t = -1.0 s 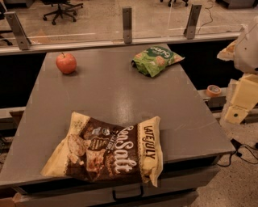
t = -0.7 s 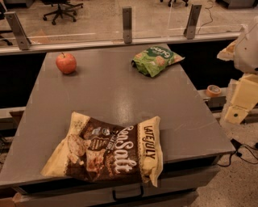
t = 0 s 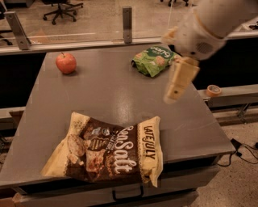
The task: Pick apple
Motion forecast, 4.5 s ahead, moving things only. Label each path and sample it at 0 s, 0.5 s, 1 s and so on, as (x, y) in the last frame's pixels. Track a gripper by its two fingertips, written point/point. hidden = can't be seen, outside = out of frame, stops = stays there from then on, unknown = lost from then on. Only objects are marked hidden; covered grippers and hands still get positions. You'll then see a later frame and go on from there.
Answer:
robot gripper: (169, 102)/(166, 97) (132, 83)/(129, 78) (123, 80)/(121, 75) (100, 77)/(100, 69) (77, 73)/(78, 63) (60, 71)/(64, 59) (57, 73)/(62, 60) (56, 73)/(60, 61) (58, 69)/(61, 60) (60, 66)/(63, 57)

